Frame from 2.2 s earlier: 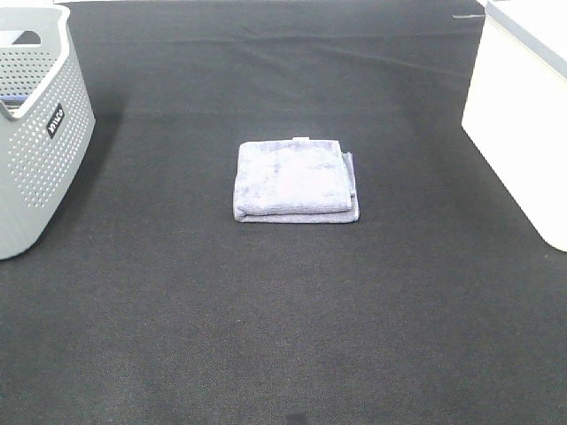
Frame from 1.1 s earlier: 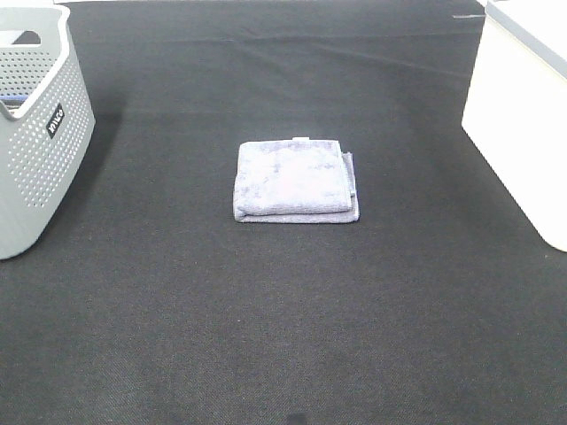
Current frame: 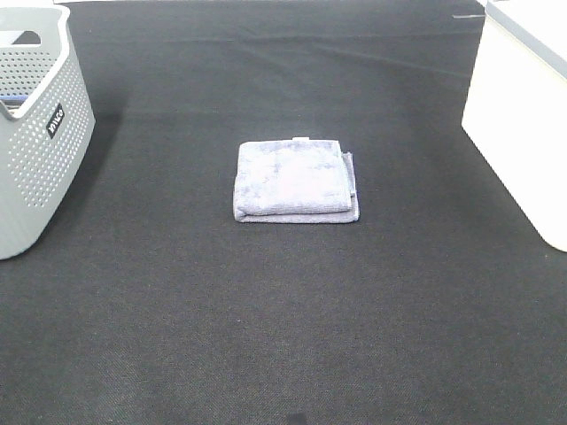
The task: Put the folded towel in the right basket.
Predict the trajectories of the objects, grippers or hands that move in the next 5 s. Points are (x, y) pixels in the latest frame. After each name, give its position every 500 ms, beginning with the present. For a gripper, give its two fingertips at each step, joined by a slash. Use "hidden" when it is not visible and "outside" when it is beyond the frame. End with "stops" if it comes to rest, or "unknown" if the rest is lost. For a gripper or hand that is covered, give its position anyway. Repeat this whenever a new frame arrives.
folded lavender towel: (296, 181) (296, 181) (296, 181) (296, 181) (296, 181) (296, 181) (296, 181) (296, 181) (296, 181) (296, 181) (300, 167)
black robot gripper: outside outside outside outside outside outside outside (351, 106)/(403, 113) (340, 132)/(384, 151) (325, 165)/(368, 180) (308, 161)/(349, 165)

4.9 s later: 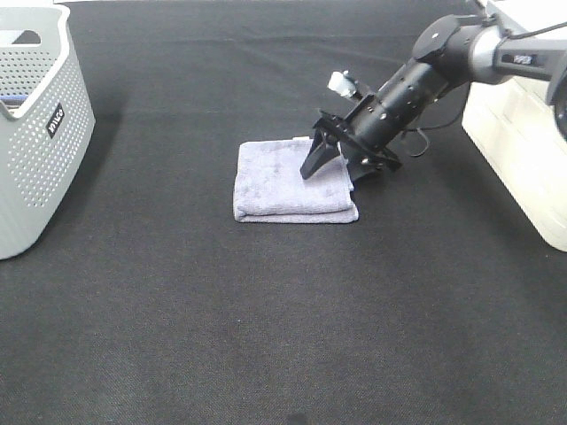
folded lavender towel: (295, 181) (314, 129) (332, 78) (416, 51) (510, 28) hidden hidden hidden hidden hidden hidden
black robot gripper: (304, 177)/(350, 182) (320, 115)/(347, 119) (335, 53)/(345, 57) outside outside outside outside outside outside (530, 37)/(565, 42) outside

